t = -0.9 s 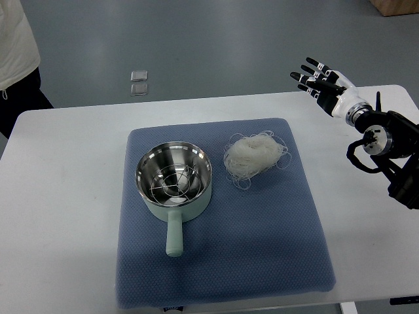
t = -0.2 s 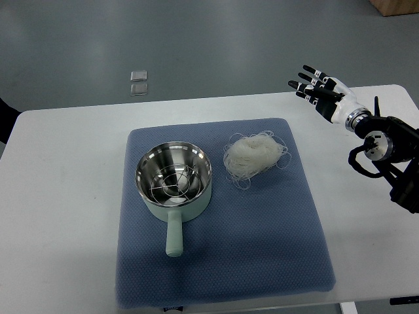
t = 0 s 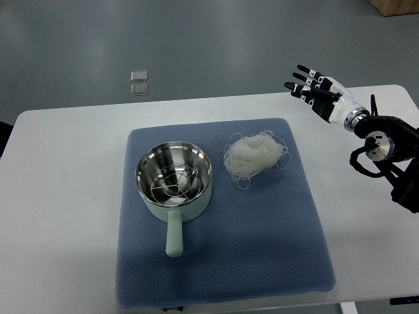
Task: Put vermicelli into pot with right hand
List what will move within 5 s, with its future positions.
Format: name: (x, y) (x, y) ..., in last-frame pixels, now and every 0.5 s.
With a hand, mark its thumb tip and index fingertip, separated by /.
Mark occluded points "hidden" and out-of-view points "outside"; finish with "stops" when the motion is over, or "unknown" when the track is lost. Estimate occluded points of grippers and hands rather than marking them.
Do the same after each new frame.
white vermicelli bundle: (253, 155) (253, 155) (253, 155) (253, 155) (253, 155) (251, 156) (249, 159) (221, 163) (192, 166) (166, 171) (168, 174)
right robot hand: (285, 84)/(298, 67) (278, 89)/(287, 63) (270, 110)/(262, 72) (264, 142)/(235, 104) (260, 162)/(226, 133) (266, 171)/(232, 144) (258, 172)/(230, 149) (229, 173)/(200, 149) (201, 174)/(169, 149) (177, 178)/(142, 152) (187, 137)/(155, 100)

